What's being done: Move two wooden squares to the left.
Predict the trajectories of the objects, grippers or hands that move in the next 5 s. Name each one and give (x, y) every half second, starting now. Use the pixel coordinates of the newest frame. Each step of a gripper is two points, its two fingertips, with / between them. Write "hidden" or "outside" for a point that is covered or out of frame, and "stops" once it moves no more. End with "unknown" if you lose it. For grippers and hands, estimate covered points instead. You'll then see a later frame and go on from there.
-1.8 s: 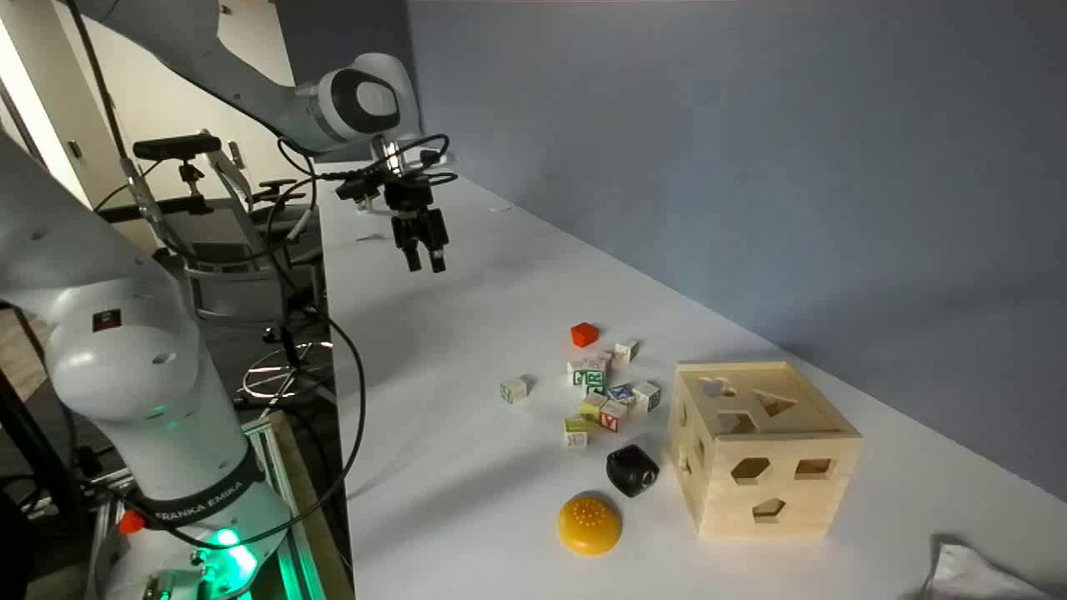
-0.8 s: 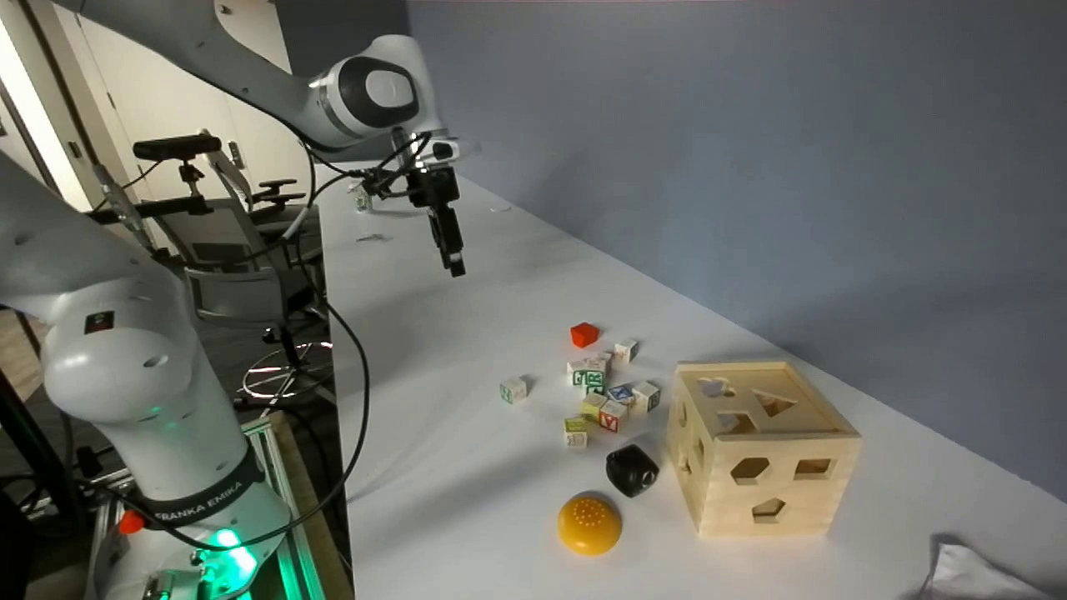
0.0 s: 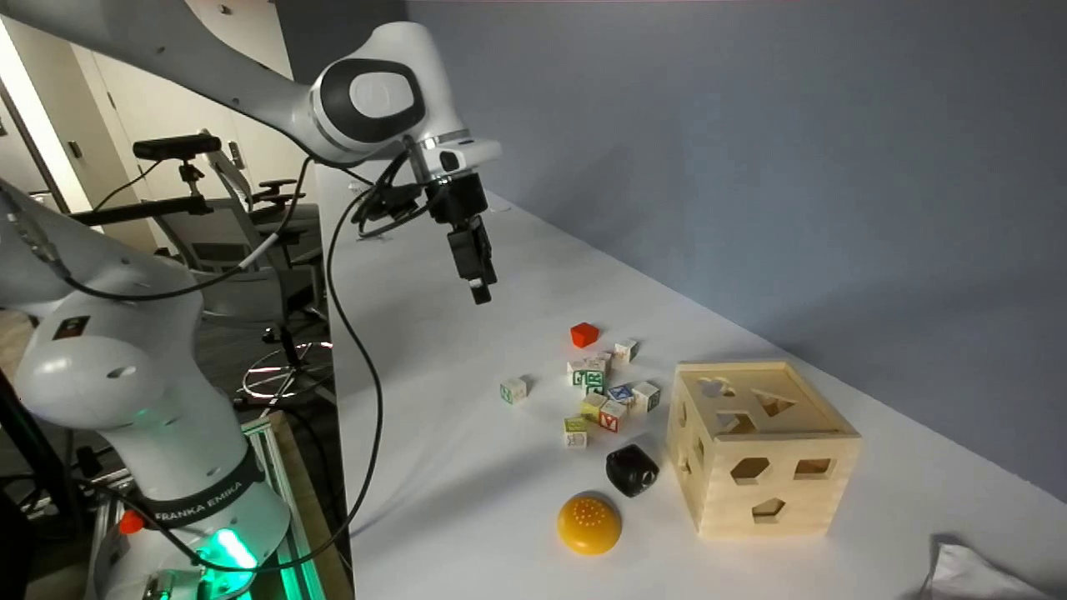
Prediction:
wooden block with green letter: (594, 375) (594, 375) (594, 375) (594, 375) (594, 375) (594, 375) (594, 375) (594, 375) (594, 374) (573, 344) (530, 343)
gripper: (485, 300)/(492, 284) (507, 324)/(510, 307) (529, 347)/(525, 330) (545, 354)/(539, 336) (551, 351)/(544, 333) (579, 366)/(571, 341) (592, 379)/(587, 349) (598, 380)/(593, 350) (598, 381)/(596, 364) (583, 347)/(580, 337) (534, 345)/(532, 339)

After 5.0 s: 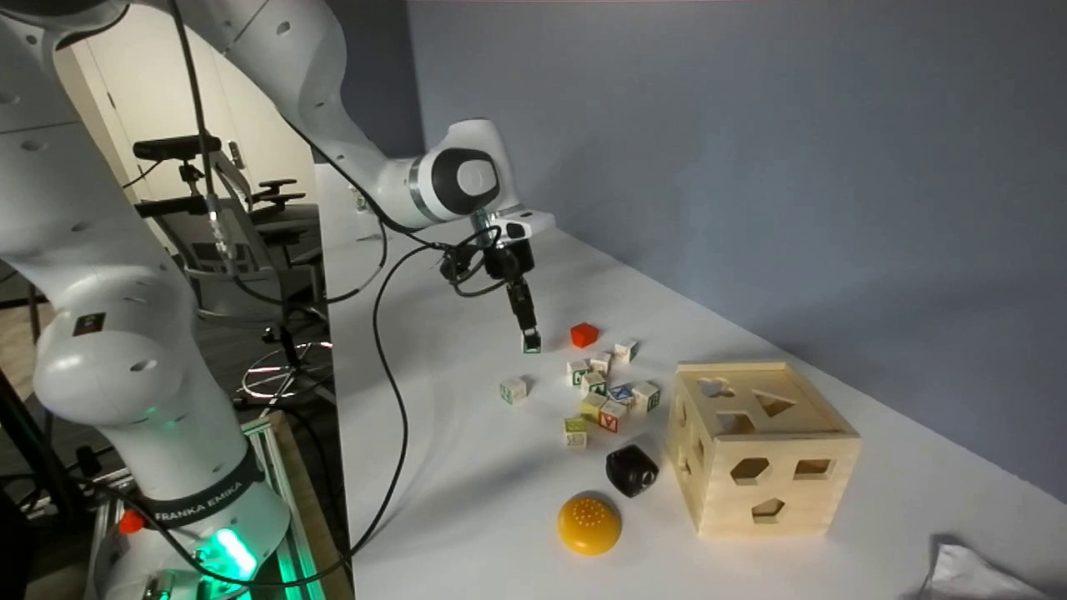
wooden block with green letter: (530, 343) (528, 360) (549, 367) (555, 369) (558, 377) stops
gripper: (534, 345)/(532, 339) (531, 361)/(529, 360) (552, 369)/(548, 370) (559, 368)/(553, 371) (561, 358)/(549, 366) (551, 349)/(540, 352) (543, 314)/(536, 303) (556, 352)/(547, 317) (531, 361)/(521, 318) (546, 367)/(535, 325) (556, 388)/(543, 348)

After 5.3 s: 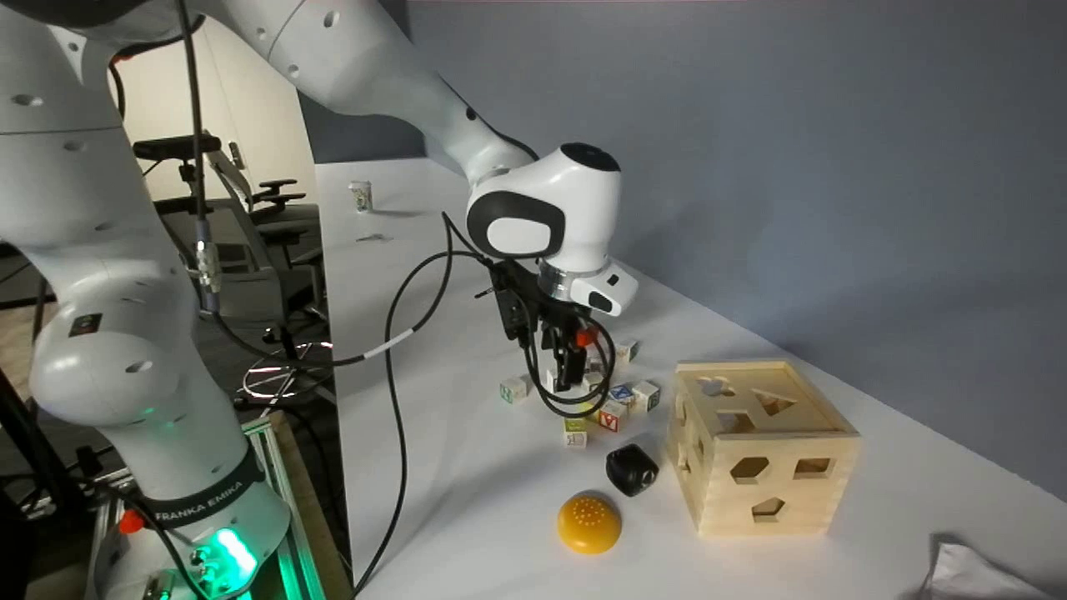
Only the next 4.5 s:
wooden block with green letter: (558, 380) (558, 380) (563, 379) (567, 378) (562, 376) (535, 376) stops
gripper: (561, 389)/(547, 351) (560, 386)/(551, 364) (561, 383)/(554, 369) (565, 381)/(557, 372) (563, 372)/(556, 370) (533, 373)/(528, 375) (534, 371)/(524, 376) (536, 358)/(519, 366) (524, 330)/(513, 327) (512, 322)/(514, 304)

